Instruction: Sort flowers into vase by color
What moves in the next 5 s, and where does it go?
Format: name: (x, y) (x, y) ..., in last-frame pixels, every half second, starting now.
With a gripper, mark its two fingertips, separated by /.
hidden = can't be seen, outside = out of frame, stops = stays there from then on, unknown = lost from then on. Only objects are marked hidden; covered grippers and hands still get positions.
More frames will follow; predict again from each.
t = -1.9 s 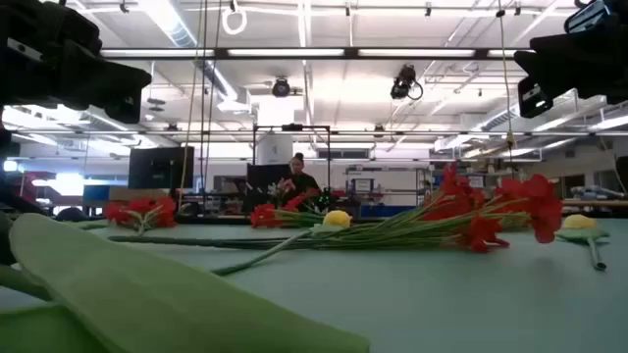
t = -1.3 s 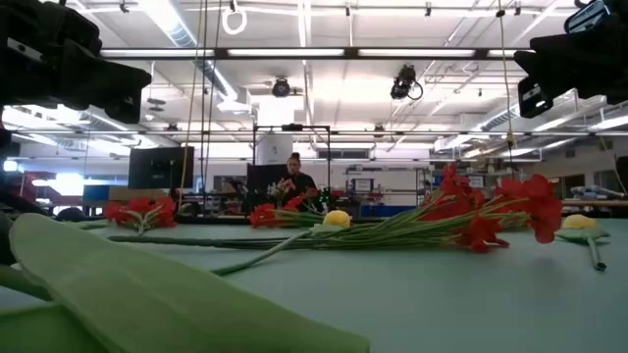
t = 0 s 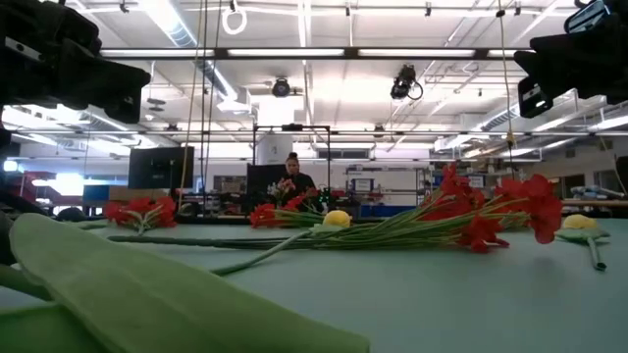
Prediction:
robot's left gripper: (146, 79)/(141, 76) (146, 79)/(141, 76) (148, 76)/(144, 74) (151, 23)/(147, 19) (150, 7)/(148, 2) (182, 39)/(182, 34) (200, 55)/(201, 51) (203, 88)/(204, 84) (200, 92)/(202, 88) (195, 102)/(196, 99) (195, 102)/(196, 98)
robot's right gripper: (528, 47)/(513, 59) (528, 47)/(513, 59) (506, 47)/(497, 51) (498, 29)/(494, 43) (465, 65)/(464, 79) outside (411, 70)/(414, 80) (457, 172)/(468, 176) (475, 211)/(510, 215) (486, 232)/(513, 233) (487, 214)/(491, 214)

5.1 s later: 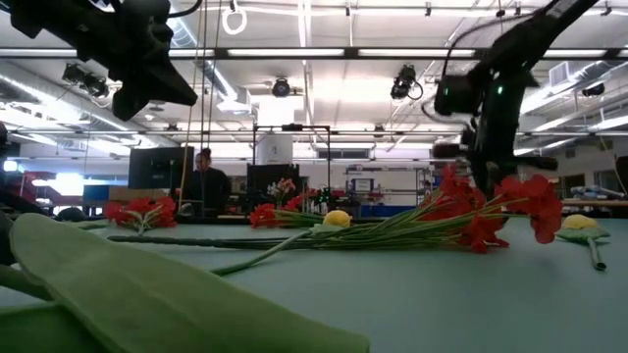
small red flower sprig: (481, 203) (420, 67) hidden hidden hidden hidden hidden hidden hidden hidden hidden
robot's left gripper: (195, 102)/(196, 98) (208, 79)/(209, 74) (274, 42)/(274, 38) (279, 57)/(280, 53) (277, 55)/(278, 51) (278, 52)/(279, 48) (278, 52)/(279, 48) (278, 56)/(279, 51) (284, 55)/(285, 50) (303, 34)/(309, 8) outside
robot's right gripper: (479, 201)/(480, 201) (432, 77)/(433, 78) outside outside outside outside outside outside outside outside outside

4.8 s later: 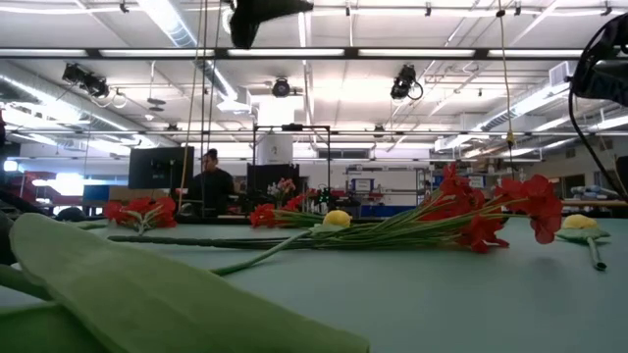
large long-stemmed red flower bunch: (417, 224) (417, 224) (417, 224) (417, 224) (417, 224) (419, 224) (416, 186) (393, 122) (365, 58) (373, 8) (381, 7)
yellow tulip: (290, 240) (290, 240) (290, 240) (290, 240) (290, 240) (290, 240) (300, 201) (289, 189) (260, 230) stops
robot's left gripper: (313, 4)/outside outside outside (374, 108)/(390, 91) (366, 195)/(376, 192) (362, 237)/(368, 242) (364, 226)/(365, 226) (388, 107)/(389, 106) (363, 26)/(363, 24) outside outside
robot's right gripper: outside outside outside outside outside outside outside (431, 23)/(439, 54) outside/(429, 32) outside outside

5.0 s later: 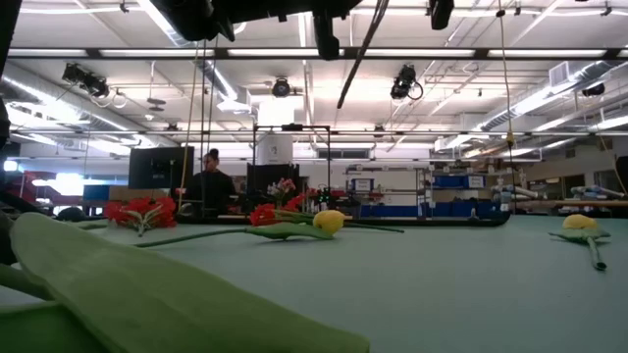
large long-stemmed red flower bunch: (381, 7) (395, 13) (410, 20) (423, 20) (435, 20) (464, 20) (603, 15) hidden hidden hidden hidden
robot's left gripper: outside outside outside (215, 10)/outside (208, 0)/outside stops

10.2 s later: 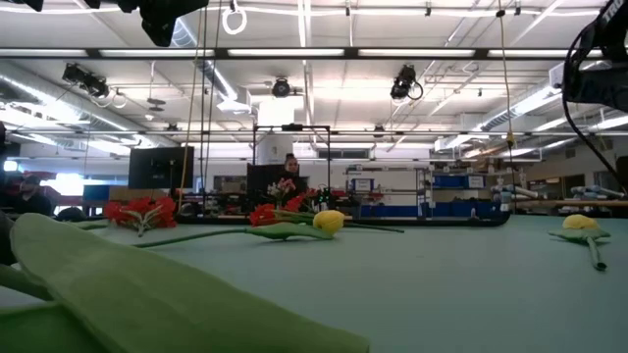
yellow tulip: (263, 231) (263, 231) (263, 231) (263, 231) (263, 231) (263, 231) (263, 231) (263, 231) (267, 230) (277, 192) (269, 14)
robot's left gripper: (208, 0)/outside (208, 0)/outside (208, 0)/outside outside (209, 2)/outside (224, 69)/(222, 49) (247, 174)/(252, 163) (256, 214)/(261, 206) (252, 248)/(257, 245) (273, 183)/(273, 182) outside
robot's right gripper: outside outside outside (447, 95)/(468, 110) (517, 156)/(546, 160) (500, 150)/(530, 157) (466, 139)/(493, 150) (465, 137)/(490, 148) (468, 138)/(491, 149) (407, 101)/(417, 112) outside/(351, 8)

